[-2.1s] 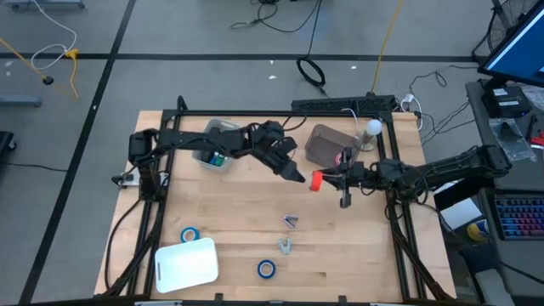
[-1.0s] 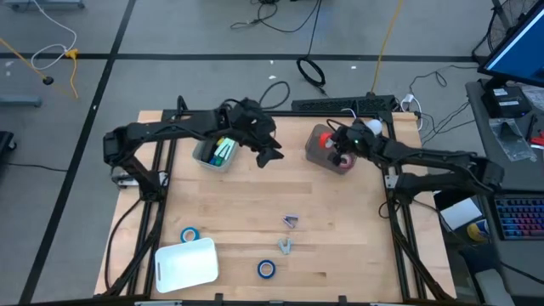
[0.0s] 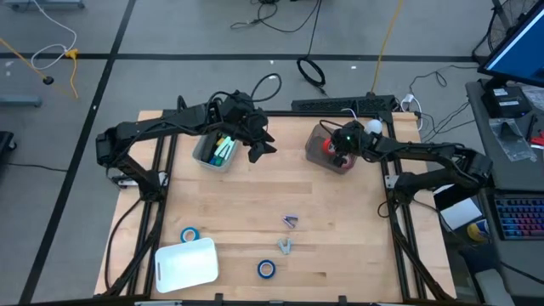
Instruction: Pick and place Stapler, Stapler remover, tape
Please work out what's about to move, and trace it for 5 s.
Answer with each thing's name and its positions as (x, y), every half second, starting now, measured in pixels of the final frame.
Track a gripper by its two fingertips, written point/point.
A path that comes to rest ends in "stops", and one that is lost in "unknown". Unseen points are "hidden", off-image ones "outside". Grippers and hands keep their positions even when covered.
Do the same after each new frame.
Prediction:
light blue tape roll: (190, 235) (190, 235) (190, 235) (190, 235) (190, 235) (190, 235) (190, 235) (190, 235) (189, 235) (187, 229) (197, 207)
robot's left gripper: (274, 140)/(276, 150) (274, 140)/(276, 150) (273, 143)/(274, 153) (231, 154)/(237, 164) (198, 177)/(202, 188) (186, 208)/(189, 219) (181, 218)/(183, 230) (185, 224)/(186, 236) (184, 224)/(185, 235) (184, 226)/(185, 228) (185, 206)/(186, 208)
robot's right gripper: (333, 141)/(335, 139) (333, 141)/(335, 139) (331, 140)/(334, 136) (328, 123)/(331, 119) (335, 113)/(338, 109) stops

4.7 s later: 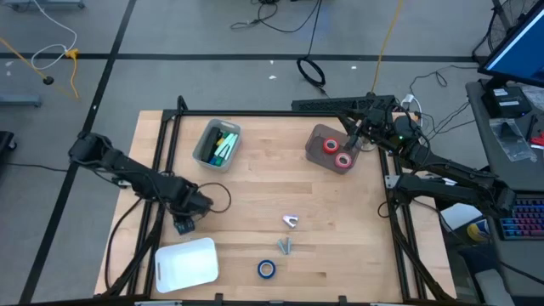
light blue tape roll: (185, 225) (205, 196) (246, 167) (269, 150) (286, 148) (290, 148) (291, 149) (292, 149) (297, 141) (311, 133) (318, 137)
robot's left gripper: (179, 219)/(180, 221) (200, 192)/(201, 193) (245, 163)/(246, 164) (271, 145)/(271, 146) (293, 145)/(293, 147) (293, 141)/(293, 143) (292, 141)/(293, 143) (292, 141)/(293, 146) (278, 139)/(283, 150) (258, 139)/(267, 149) (258, 137)/(267, 147)
robot's right gripper: (336, 112)/(339, 108) (331, 123)/(332, 118) (314, 144)/(314, 139) (299, 160)/(298, 152) (289, 159)/(289, 148) (289, 159)/(289, 150) (289, 157)/(289, 155) (289, 157)/(289, 155) (291, 148)/(291, 147) (310, 137)/(311, 135) (317, 144)/(317, 142)

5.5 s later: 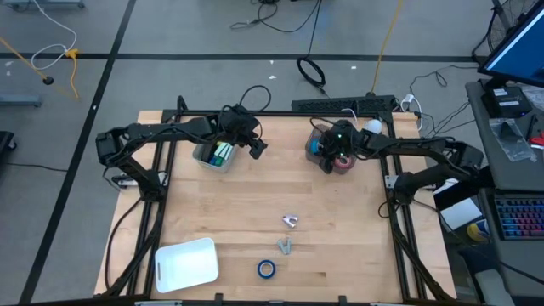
robot's left gripper: (258, 136)/(267, 145) (259, 134)/(268, 144) (259, 134)/(268, 144) (259, 134)/(268, 144) (262, 148)/(269, 160) (257, 171)/(262, 185) (255, 195)/(263, 208) (256, 216)/(265, 229) (261, 230)/(269, 246) (255, 242)/(265, 256) (256, 250)/(267, 263)
robot's right gripper: (315, 152)/(315, 151) (315, 154)/(315, 152) (314, 156)/(315, 153) (313, 149)/(315, 143) (323, 142)/(323, 142) (333, 148)/(333, 148) (343, 161)/(343, 161) (346, 164)/(346, 164) stops

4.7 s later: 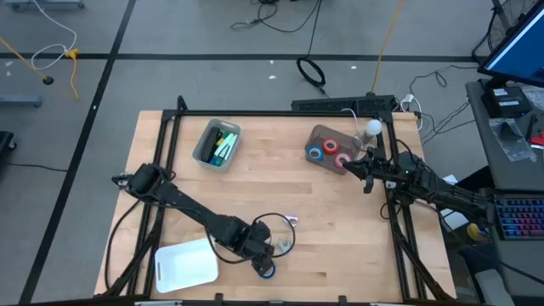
dark blue tape roll: (266, 269) (266, 269) (266, 269) (266, 269) hidden hidden (282, 233) (304, 188) (312, 167) (312, 160) (311, 160)
robot's left gripper: (253, 246)/(264, 260) (255, 251)/(267, 263) (253, 253)/(266, 265) (254, 256)/(266, 268) (254, 256)/(262, 264) (257, 255)/(259, 256) (275, 224)/(277, 226) (304, 185)/(305, 186) (312, 161)/(313, 162) (311, 155)/(311, 155) (311, 157)/(312, 157)
robot's right gripper: (343, 165)/(343, 165) (343, 165)/(343, 165) (343, 165)/(343, 165) (343, 165)/(343, 165) (343, 165)/(343, 165) (343, 165)/(343, 165) (343, 165)/(343, 165) (345, 163)/(345, 162) (333, 154)/(333, 153) (322, 158)/(321, 147) (309, 156)/(309, 144)

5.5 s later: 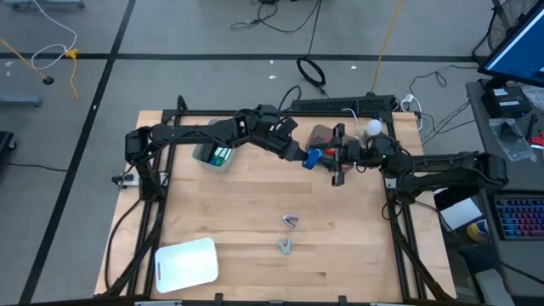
dark blue tape roll: (311, 160) (312, 160) (311, 158) (314, 156) (321, 155) (328, 154) stops
robot's left gripper: (309, 159)/(310, 159) (308, 159)/(310, 160) (287, 157)/(293, 162) (273, 145)/(281, 151) (272, 137)/(281, 144) (276, 128)/(284, 137) (267, 113)/(274, 123) (251, 122)/(259, 129) (241, 124)/(248, 133) (243, 141)/(250, 150) (261, 182)/(267, 192)
robot's right gripper: (310, 155)/(310, 146) (309, 152)/(309, 150) (308, 155)/(308, 153) (319, 142)/(320, 140) (330, 142)/(331, 141) (330, 149)/(330, 147) (332, 151)/(332, 149) (331, 152)/(333, 148) (332, 149)/(335, 144) (339, 148)/(343, 143) (342, 158)/(343, 153)

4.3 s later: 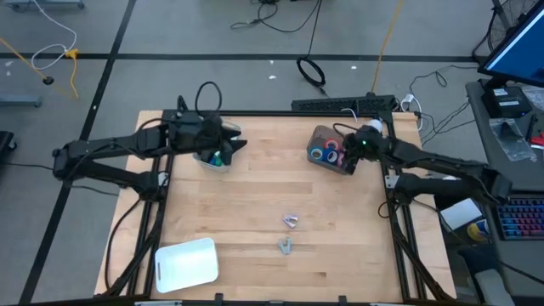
robot's left gripper: (241, 132)/(248, 140) (251, 163)/(257, 173) (279, 198)/(283, 211) (292, 201)/(294, 216) (294, 207)/(294, 220) (295, 207)/(295, 220) (296, 209)/(295, 220) (296, 211)/(295, 218) stops
robot's right gripper: (340, 151)/(343, 145) (339, 154)/(341, 149) (349, 163)/(348, 157) stops

